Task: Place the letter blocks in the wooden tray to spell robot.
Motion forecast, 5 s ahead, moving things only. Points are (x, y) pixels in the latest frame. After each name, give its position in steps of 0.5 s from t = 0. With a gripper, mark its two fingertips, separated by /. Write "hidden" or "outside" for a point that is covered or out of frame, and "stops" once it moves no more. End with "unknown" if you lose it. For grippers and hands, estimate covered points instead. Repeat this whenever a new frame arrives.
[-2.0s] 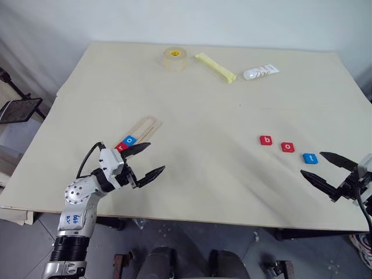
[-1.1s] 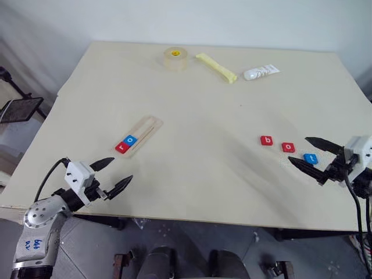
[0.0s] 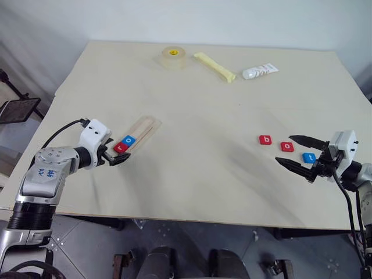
wooden tray: (137, 138) (139, 137) (141, 137) (164, 136) (216, 156) (232, 173) (234, 177) (234, 176) (234, 176) (231, 175) (229, 174)
red letter r block: (121, 148) (123, 146) (124, 145) (148, 142) (194, 156) (208, 168) (210, 171) (209, 171) (209, 171) (208, 170) (205, 170)
blue letter o block: (129, 141) (131, 139) (133, 139) (158, 138) (205, 155) (220, 169) (222, 173) (222, 172) (221, 172) (219, 171) (217, 171)
red letter b block: (265, 139) (267, 140) (267, 140) (274, 142) (273, 140) (273, 140) (273, 140) (272, 140) (272, 140) (269, 139) (266, 138)
red letter o block: (287, 147) (289, 148) (289, 147) (296, 150) (295, 148) (295, 148) (295, 148) (294, 148) (294, 148) (291, 146) (288, 145)
blue letter t block: (309, 158) (311, 159) (312, 158) (318, 161) (317, 160) (317, 160) (317, 160) (317, 160) (316, 160) (313, 158) (310, 156)
left gripper: (114, 139)/(131, 153) (119, 139)/(134, 153) (121, 139)/(136, 151) (146, 137)/(158, 151) (194, 149)/(199, 167) (209, 161)/(212, 181) (210, 162)/(214, 180) (193, 121)/(196, 151) (178, 152)/(178, 181) stops
right gripper: (275, 158)/(289, 137) (274, 156)/(288, 136) (273, 151)/(288, 131) (274, 152)/(289, 133) (284, 171)/(302, 151) (294, 178)/(316, 160) (295, 179)/(318, 160) (301, 179)/(324, 163) (311, 181)/(335, 168) (314, 180)/(338, 167) (307, 170)/(331, 157)

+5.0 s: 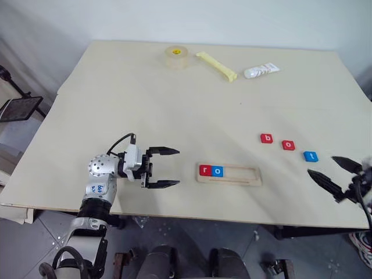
red letter b block: (266, 138) (269, 139) (267, 139) (264, 139) (281, 161) (284, 172) (282, 174) (281, 176) (281, 177) (261, 170) (234, 169)
left gripper: (180, 152)/(180, 181) (184, 155)/(185, 185) (183, 157)/(184, 187) (181, 159)/(183, 189) (174, 159)/(175, 188) (178, 157)/(178, 187) (179, 157)/(179, 188) (180, 159)/(179, 189) (177, 162)/(179, 193) (178, 161)/(180, 192) (179, 160)/(181, 190)
right gripper: (307, 170)/(331, 157) (262, 134)/(290, 126) (258, 138)/(279, 132) (258, 141)/(272, 138) (274, 163)/(289, 162) (276, 173)/(292, 173) (279, 182)/(295, 170) (282, 186)/(294, 165) (279, 184)/(284, 169) (259, 176)/(261, 163) (231, 175)/(232, 162)

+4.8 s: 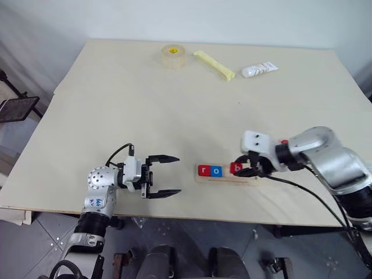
red letter b block: (236, 168) (230, 170) stops
right gripper: (233, 174)/(235, 162) (227, 176)/(229, 163) (225, 181)/(225, 161) (222, 183)/(223, 168) (222, 181)/(223, 175) (223, 178)/(224, 175) (234, 181)/(237, 173) (267, 183)/(278, 168) (308, 176)/(329, 164) (310, 175)/(331, 164) (292, 152)/(314, 144)

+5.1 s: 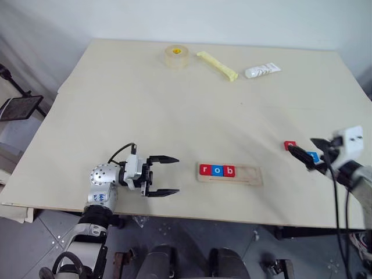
red letter o block: (290, 145) (288, 146) (287, 146) (289, 148) (285, 167) (283, 176) (283, 176) (282, 176) (271, 163) (245, 170) (243, 171)
right gripper: (288, 146)/(310, 139) (284, 146)/(303, 141) (280, 145)/(296, 144) (282, 148)/(296, 148) (276, 166)/(293, 166) (273, 176)/(293, 172) (278, 183)/(287, 168) (281, 183)/(282, 170) (271, 170)/(274, 157) (245, 177)/(247, 164) (243, 177)/(245, 164)

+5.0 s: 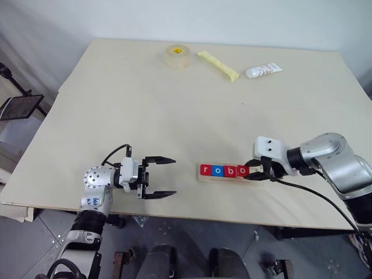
blue letter t block: hidden hidden hidden (315, 160) (312, 159) (313, 159) (312, 156) (292, 172) (287, 177) stops
right gripper: (243, 177)/(245, 164) (242, 185)/(242, 160) (266, 179)/(276, 156) (309, 178)/(332, 167) (311, 163)/(337, 159) (305, 158)/(328, 157) (303, 156)/(321, 156) (284, 171)/(299, 172) (272, 177)/(296, 172) (283, 187)/(296, 168) (287, 185)/(290, 167)

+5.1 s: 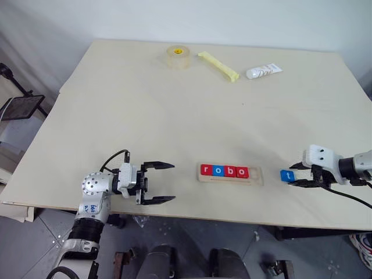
red letter r block: (206, 170) (206, 170) (206, 170) (206, 170) (207, 172) (207, 175) stops
blue letter t block: (287, 176) (270, 168) (261, 172) (253, 173) (253, 171) (252, 170) (252, 169) (252, 168) (251, 167) stops
right gripper: (287, 184)/(289, 167) (271, 175)/(273, 162) (262, 178)/(263, 165) (256, 179)/(255, 166) (257, 176)/(257, 165) (258, 174)/(258, 163) (258, 171)/(259, 167) (257, 172)/(257, 169) (255, 173)/(256, 170) (254, 165)/(255, 163) (254, 153)/(254, 151)

